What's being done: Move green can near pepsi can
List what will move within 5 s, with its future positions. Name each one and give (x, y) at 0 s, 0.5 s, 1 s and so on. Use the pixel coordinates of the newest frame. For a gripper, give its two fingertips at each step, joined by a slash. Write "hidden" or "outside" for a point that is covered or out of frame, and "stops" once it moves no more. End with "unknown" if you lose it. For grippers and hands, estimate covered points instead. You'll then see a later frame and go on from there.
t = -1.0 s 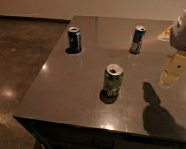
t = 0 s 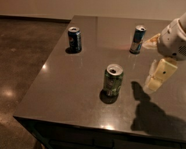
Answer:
green soda can: (113, 80) (113, 80) (113, 80) (111, 77) (109, 73) (105, 65) (97, 51) (90, 47) (85, 46) (83, 47) (83, 48)
robot gripper: (146, 91)/(143, 45) (130, 98)/(128, 52) (120, 100)/(119, 56) (114, 91)/(115, 56) (108, 82)/(112, 57) (100, 70)/(106, 53) (91, 55)/(97, 41) (83, 50)/(90, 37) (78, 48)/(86, 36) (77, 49)/(84, 37) (77, 50)/(84, 38)

